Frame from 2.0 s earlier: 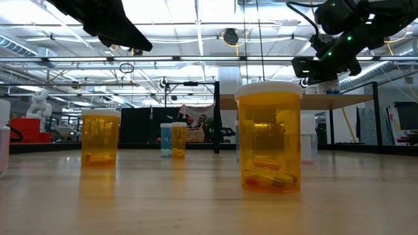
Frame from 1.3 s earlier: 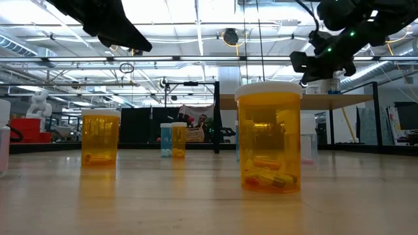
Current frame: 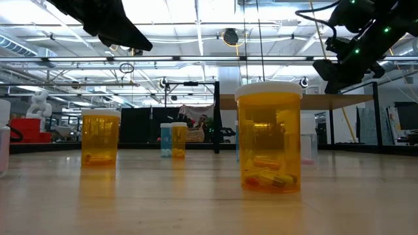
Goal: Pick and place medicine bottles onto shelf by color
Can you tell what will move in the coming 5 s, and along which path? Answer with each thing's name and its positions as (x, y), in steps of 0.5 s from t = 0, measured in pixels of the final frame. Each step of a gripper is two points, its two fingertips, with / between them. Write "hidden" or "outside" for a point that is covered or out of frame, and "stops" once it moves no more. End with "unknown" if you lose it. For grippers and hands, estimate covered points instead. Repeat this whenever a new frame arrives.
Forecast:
robot's left gripper: (153, 49)/(153, 49) (153, 49)/(153, 49) (153, 49)/(153, 48) (153, 49)/(153, 48) (153, 49)/(153, 48) (153, 49)/(153, 48) (153, 49)/(153, 48) (158, 41)/(158, 40) (170, 7)/(170, 6) outside outside
robot's right gripper: (326, 92)/(326, 92) (334, 89)/(334, 89) (334, 88)/(334, 88) (330, 89)/(330, 89) (330, 87)/(330, 87) (330, 89)/(330, 89) (325, 86)/(325, 86) (294, 37)/(294, 37) (287, 3)/(287, 3) (288, 3)/(288, 3) (284, 8)/(284, 8)

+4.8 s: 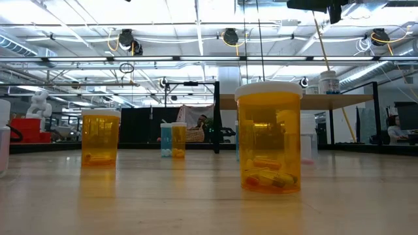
robot's left gripper: outside (184, 2)/outside (163, 7)/outside (181, 17)/outside (207, 24)/(205, 7) (214, 19)/(215, 9) (226, 31)/(226, 20) (245, 58)/(247, 49) (236, 45)/(230, 24) (253, 43)/(249, 10) (260, 85)/(256, 61)
robot's right gripper: (287, 5)/(287, 5) (281, 22)/(281, 22) (280, 18)/(280, 18) (280, 18)/(280, 18) (282, 23)/(282, 23) (283, 27)/(283, 27) (284, 28)/(284, 28) stops

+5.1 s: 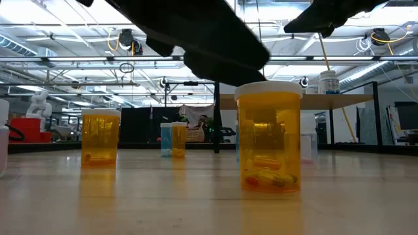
large amber pill bottle with white cap: (269, 137) (271, 136) (271, 136) (272, 136) (272, 136) (272, 136) (273, 135) (274, 131) (273, 105) (268, 50) (256, 30)
robot's left gripper: (265, 92)/(263, 71) (265, 109)/(263, 97) (267, 111)/(265, 102) (274, 113)/(275, 105) (275, 112)/(275, 105) (275, 111)/(275, 107) (275, 111)/(274, 107) (276, 109)/(275, 104) (276, 85)/(277, 74) (268, 40)/(269, 23) (256, 24)/(256, 8)
robot's right gripper: (284, 30)/(284, 30) (284, 30)/(284, 30) (284, 30)/(284, 30) (284, 30)/(284, 30) (284, 30)/(284, 30) (284, 30)/(284, 30) (284, 30)/(284, 30) (284, 30)/(284, 30) (284, 31)/(284, 31) (285, 31)/(285, 31) (283, 38)/(281, 45)

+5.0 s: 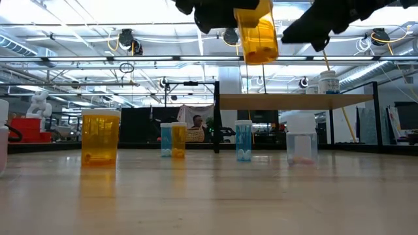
large amber pill bottle with white cap: (257, 29) (250, 36) (248, 45) (249, 46) (251, 44) (251, 45) (252, 34) (253, 8) (251, 6) stops
robot's left gripper: (257, 25)/(257, 9) (249, 29)/(251, 16) (246, 41)/(249, 31) (248, 39)/(251, 30) (250, 35)/(253, 26) (251, 33)/(256, 20) (221, 15)/(222, 4) (233, 30)/(240, 18) (253, 29)/(266, 13) (253, 28)/(261, 17) (254, 27)/(260, 18)
robot's right gripper: (283, 36)/(281, 42) (275, 25)/(267, 44) (269, 23)/(260, 44) (249, 29)/(245, 47) (246, 32)/(243, 45) (246, 33)/(243, 43) (245, 14)/(242, 27) outside/(248, 10) outside/(247, 4) stops

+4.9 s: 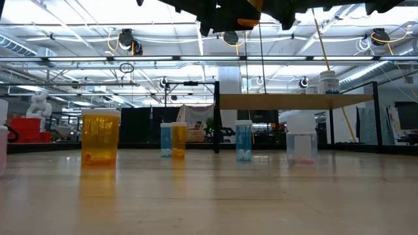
large amber pill bottle with white cap: (251, 6) (251, 7) (249, 10) (248, 39) (249, 138) (271, 146) (271, 146) (271, 145) (272, 133) (273, 102) (274, 70)
robot's left gripper: (254, 27)/(260, 18) (253, 27)/(260, 18) (252, 32)/(258, 24) (248, 39)/(255, 31) (248, 40)/(253, 34) (233, 32)/(237, 28) (232, 36)/(235, 33) (233, 38)/(236, 34) (233, 37)/(236, 34) (230, 42)/(232, 39) (229, 47)/(231, 43)
robot's right gripper: outside/(247, 4) outside/(247, 5) outside/(258, 22) outside/(263, 6) (260, 4)/(262, 20) (288, 66)/(287, 70) (276, 110)/(270, 111) (274, 148)/(267, 143) (271, 148)/(266, 145) (270, 127)/(267, 126) (276, 69)/(275, 75)

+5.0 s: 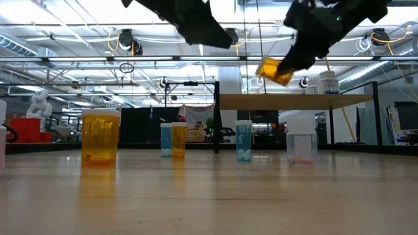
large amber pill bottle with white cap: (274, 70) (265, 29) (257, 21) (249, 13) (248, 14) (248, 14) (248, 12) (248, 12) (246, 12) (246, 12) (245, 21)
robot's left gripper: (229, 47)/(231, 43) (237, 50)/(244, 40) (250, 40)/(258, 22) (252, 34)/(259, 16) (252, 35)/(259, 17) (253, 32)/(257, 21) (253, 30)/(258, 18) (252, 30)/(258, 18) (252, 31)/(258, 19) (252, 29)/(257, 20) (252, 33)/(257, 24)
robot's right gripper: (276, 69)/(275, 75) (267, 26)/(265, 36) (257, 12)/(254, 24) (250, 12)/(247, 24) (249, 13)/(245, 25) (249, 13)/(245, 24) (249, 12)/(246, 24) (249, 12)/(245, 23) (247, 12)/(244, 24) stops

